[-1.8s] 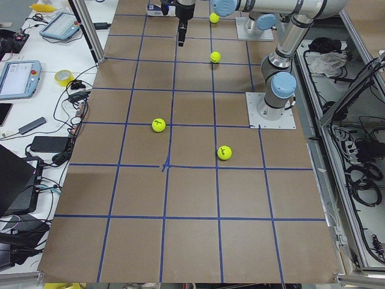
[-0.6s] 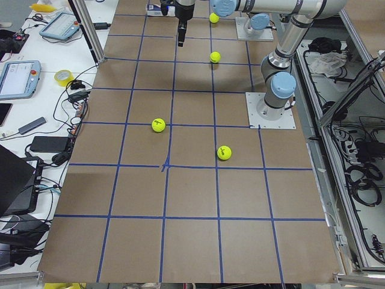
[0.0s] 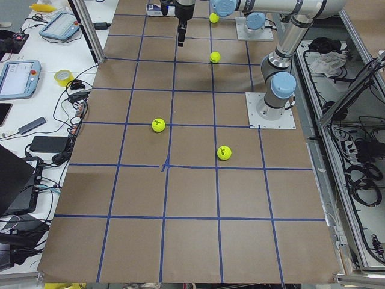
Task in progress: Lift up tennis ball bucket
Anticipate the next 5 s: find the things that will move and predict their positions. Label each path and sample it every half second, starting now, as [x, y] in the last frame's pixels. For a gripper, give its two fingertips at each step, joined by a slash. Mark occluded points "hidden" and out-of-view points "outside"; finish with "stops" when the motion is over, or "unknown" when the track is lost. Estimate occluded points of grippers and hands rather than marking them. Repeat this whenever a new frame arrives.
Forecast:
white and blue tennis ball can: [162, 10] [162, 10] [162, 10] [162, 10] [162, 12] [162, 17] [162, 21] [160, 40] [163, 51] [167, 59] [170, 65]
robot's right gripper: [145, 0]/outside [147, 11]/[149, 5] [149, 15]/[150, 9] [151, 17]/[152, 12] [150, 12]/[150, 7] [151, 16]/[149, 10] [157, 31]/[150, 26] [160, 52]/[151, 47] [164, 69]/[153, 66] [172, 74]/[160, 72] [175, 75]/[164, 74]

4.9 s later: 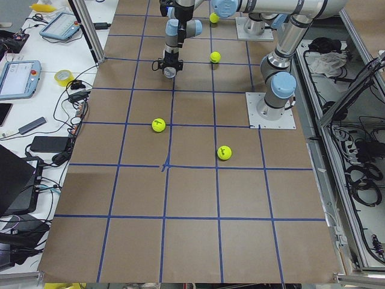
white and blue tennis ball can: [170, 64] [169, 66] [167, 67] [167, 67] [167, 67] [167, 67] [167, 67] [167, 67] [167, 65] [167, 60] [166, 54]
robot's left gripper: [180, 48]/[181, 35] [180, 48]/[181, 35] [180, 48]/[181, 35] [178, 48]/[180, 34] [180, 61]/[181, 47] [174, 80]/[174, 66] [167, 81]/[166, 66] [172, 81]/[168, 66] [171, 74]/[169, 66] [170, 62]/[169, 60] [169, 47]/[169, 47]
robot's right gripper: [176, 75]/[165, 74] [175, 75]/[163, 74] [175, 70]/[161, 68] [160, 48]/[146, 44] [156, 21]/[144, 15] [158, 4]/outside outside outside outside outside outside

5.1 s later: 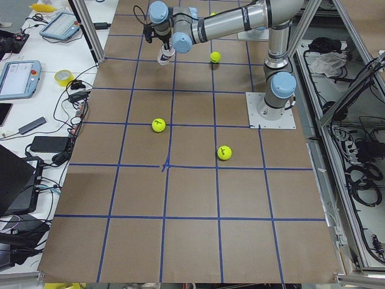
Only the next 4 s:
white and blue tennis ball can: [166, 53] [162, 56] [157, 59] [155, 62] [154, 65] [152, 65] [150, 66] stops
robot's left gripper: [168, 45]/[167, 45] [161, 46]/[161, 46] [158, 49]/[159, 48] [157, 46]/[157, 46] [156, 49]/[157, 46] [154, 46]/[157, 37] [152, 34]/[154, 25] [157, 32]/[160, 22] [170, 39]/[172, 28]

